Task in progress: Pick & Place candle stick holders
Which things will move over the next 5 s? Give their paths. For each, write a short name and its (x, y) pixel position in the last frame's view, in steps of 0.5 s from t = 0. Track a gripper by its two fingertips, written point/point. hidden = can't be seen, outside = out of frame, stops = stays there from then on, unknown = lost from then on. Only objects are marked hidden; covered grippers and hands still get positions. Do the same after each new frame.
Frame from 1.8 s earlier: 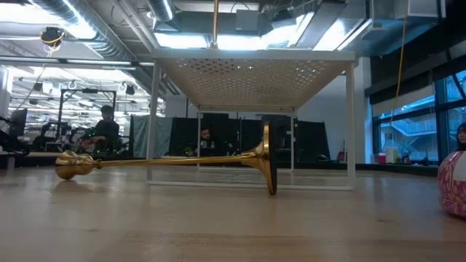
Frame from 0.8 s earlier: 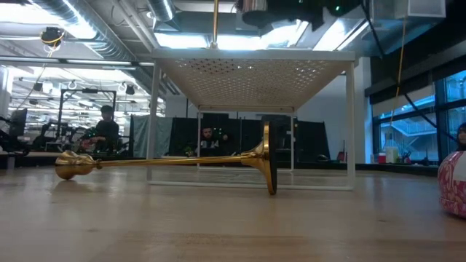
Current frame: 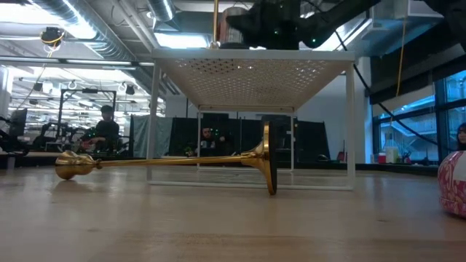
glass candle jar with orange label: (236, 28) (235, 43) (234, 46) (234, 46) (242, 34) (255, 19) (284, 6) (315, 8) (329, 26) (325, 37) (321, 49)
robot's left gripper: outside outside outside outside outside (86, 4)/outside outside outside outside outside outside
robot's right gripper: (225, 18)/(217, 33) (225, 36)/(213, 50) (229, 36)/(214, 49) (226, 37)/(212, 50) (225, 26)/(214, 41) (243, 5)/(232, 23) outside/(260, 11) outside/(287, 12) (315, 18)/(303, 42) (309, 49)/(307, 65) (302, 53)/(300, 68)

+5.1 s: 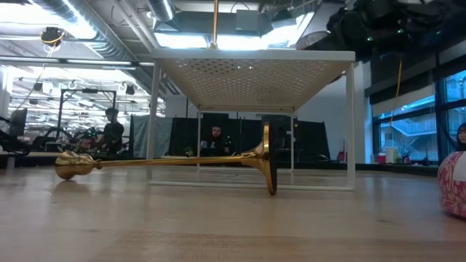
glass candle jar with orange label: (320, 52) (309, 55) (297, 49) (286, 56) (282, 51) (278, 53) (275, 55) (272, 56) stops
robot's right gripper: (299, 54)/(295, 69) (288, 58)/(285, 72) (277, 51)/(273, 65) (266, 58)/(262, 72) (264, 51)/(260, 65) (254, 59)/(253, 73) (252, 54)/(250, 68) (251, 58)/(250, 72) (251, 63)/(251, 75) (251, 66)/(252, 79) (250, 66)/(251, 80)

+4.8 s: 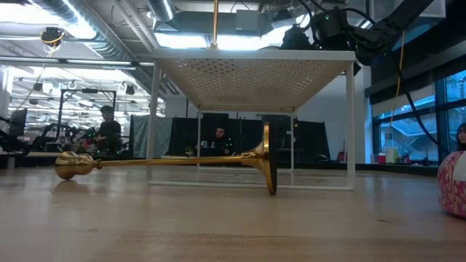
robot's right gripper: (250, 67)/(251, 80) (250, 65)/(250, 79) (256, 36)/(256, 51) outside/(283, 17) outside outside outside outside/(410, 53) outside/(460, 108) outside outside

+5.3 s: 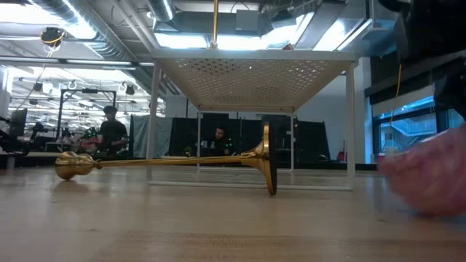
pink floral candle tin: (438, 172) (422, 191) (422, 191) (394, 190) (365, 188) (337, 186) (328, 185) (329, 185) (333, 187) (348, 181) (355, 195)
robot's left gripper: outside outside outside outside outside outside (89, 65)/(86, 47) (185, 105)/(203, 92) (217, 169)/(238, 207) (239, 169)/(267, 205) (246, 162)/(278, 193)
robot's right gripper: outside outside outside/(402, 140) (461, 157)/(388, 161) (407, 184)/(359, 179) (358, 192)/(332, 185) (346, 186)/(324, 184) (345, 185)/(322, 183) (358, 186)/(327, 184) (368, 157)/(320, 164) (370, 152)/(317, 163)

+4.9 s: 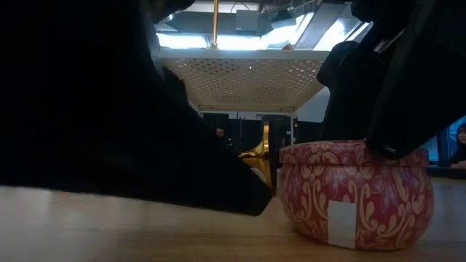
pink floral candle tin: (355, 195) (355, 195) (350, 193) (326, 189) (319, 188) (292, 158) (238, 95) (184, 32) (117, 25) (154, 16) hidden
robot's left gripper: (241, 166)/(270, 202) (269, 157)/(309, 179) (307, 171)/(363, 200) (319, 177)/(377, 208) (314, 189)/(363, 227) (319, 206)/(373, 247) (299, 215)/(329, 255) (219, 83)/(213, 70) (129, 45)/(126, 36) (173, 34)/(174, 19) (213, 75)/(216, 64)
robot's right gripper: (372, 153)/(319, 163) outside/(364, 180) (433, 211)/(372, 190) (360, 202)/(337, 192) (337, 184)/(322, 184) (313, 160)/(304, 174) outside/(393, 222) outside/(393, 220) outside/(381, 213) (440, 208)/(361, 202) (458, 221)/(368, 204)

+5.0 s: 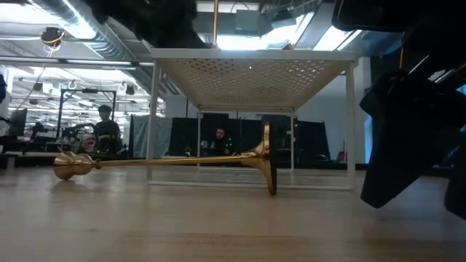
robot's left gripper: (212, 72)/(214, 61) (217, 90)/(222, 82) (218, 85)/(223, 77) (217, 87)/(222, 77) (212, 92)/(215, 83) (195, 84)/(196, 74) (201, 81)/(202, 76) (210, 81)/(212, 77) (215, 83)/(216, 80) stops
robot's right gripper: (458, 220)/(368, 204) outside/(373, 206) (465, 226)/(373, 206) (465, 226)/(373, 206) (465, 227)/(373, 206) outside/(374, 206) (461, 222)/(371, 204) (461, 223)/(372, 204) (462, 225)/(373, 205) outside/(374, 205) (456, 222)/(371, 203)

